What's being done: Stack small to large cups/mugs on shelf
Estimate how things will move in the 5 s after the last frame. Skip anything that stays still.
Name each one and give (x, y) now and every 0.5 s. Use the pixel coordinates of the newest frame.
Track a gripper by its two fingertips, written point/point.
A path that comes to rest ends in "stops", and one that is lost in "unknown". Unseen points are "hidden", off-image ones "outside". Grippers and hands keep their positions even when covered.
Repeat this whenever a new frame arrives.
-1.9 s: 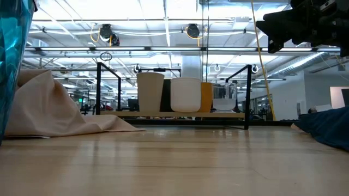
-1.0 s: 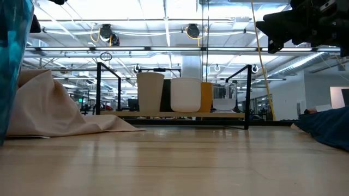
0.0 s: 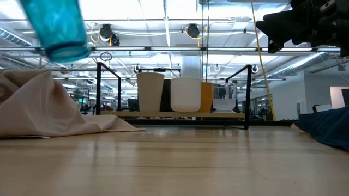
translucent blue tumbler: (53, 20) (127, 10) (136, 24) (136, 55) (135, 65) (133, 76) (132, 82) (132, 85) stops
robot's left gripper: outside outside (136, 13)/(136, 13) (136, 39)/(136, 39) (138, 46)/(138, 46) (136, 65)/(135, 65) (138, 72)/(138, 72) (137, 73)/(137, 73) (137, 77)/(137, 77) stops
robot's right gripper: (260, 25)/(255, 30) (260, 25)/(255, 30) (260, 28)/(255, 33) (260, 28)/(255, 34) (260, 27)/(255, 32) (260, 27)/(255, 32) (260, 28)/(255, 33) (260, 30)/(255, 35) (260, 31)/(255, 36) stops

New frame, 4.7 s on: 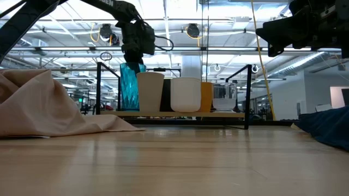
robot's left gripper: (138, 78)/(137, 77) (144, 68)/(142, 67) (145, 3)/outside outside outside outside outside outside outside outside outside
robot's right gripper: (260, 33)/(255, 38) (260, 33)/(255, 38) (260, 33)/(254, 38) (260, 22)/(255, 27) outside/(277, 6) (288, 12)/(280, 19) (297, 22)/(286, 29) (270, 57)/(265, 61) (268, 74)/(264, 78) (266, 66)/(262, 70) (265, 66)/(261, 69)

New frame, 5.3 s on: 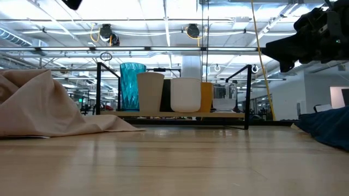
robot's left gripper: outside (90, 3)/outside (82, 16)/(73, 8) (90, 43)/(84, 37) (92, 56)/(87, 51) (92, 51)/(87, 45) (93, 51)/(88, 44) (93, 53)/(88, 46) (93, 53)/(88, 46) (92, 53)/(87, 46) (90, 47)/(83, 41)
robot's right gripper: (265, 64)/(261, 67) (265, 63)/(261, 67) (263, 60)/(260, 65) (263, 59)/(260, 63) (263, 60)/(260, 64) (267, 56)/(262, 61) (267, 56)/(262, 62) (276, 51)/(270, 56) (278, 62)/(273, 66) (274, 53)/(270, 57) (274, 56)/(270, 60)

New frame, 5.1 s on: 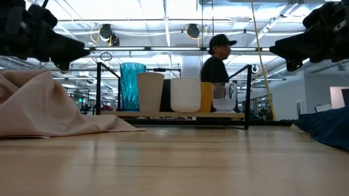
robot's left gripper: (90, 51)/(83, 45) (91, 54)/(85, 48) (91, 51)/(85, 45) (88, 46)/(88, 46) (87, 44)/(87, 44) (86, 47)/(85, 46) stops

